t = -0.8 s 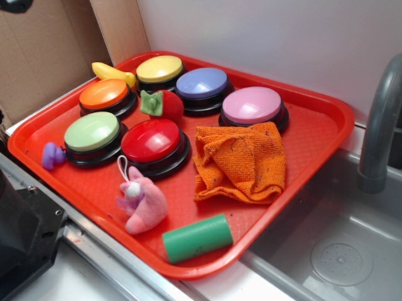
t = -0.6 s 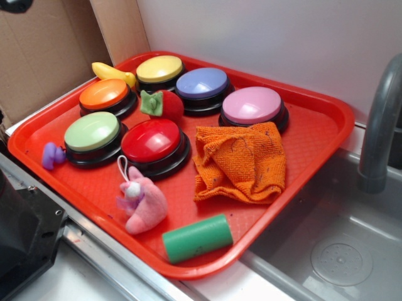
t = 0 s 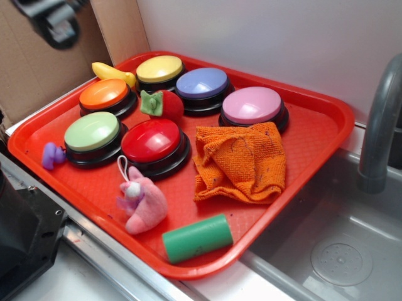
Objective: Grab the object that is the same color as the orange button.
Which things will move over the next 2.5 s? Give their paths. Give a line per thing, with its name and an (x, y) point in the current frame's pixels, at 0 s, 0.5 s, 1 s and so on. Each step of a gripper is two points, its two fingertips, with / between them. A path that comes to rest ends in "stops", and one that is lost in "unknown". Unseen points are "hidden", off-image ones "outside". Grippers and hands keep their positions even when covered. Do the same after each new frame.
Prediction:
robot's right gripper: (50, 17)/(74, 40) (161, 66)/(186, 101) (221, 124)/(244, 164) (222, 145)/(244, 182) (224, 156)/(240, 180) (222, 160)/(233, 174)

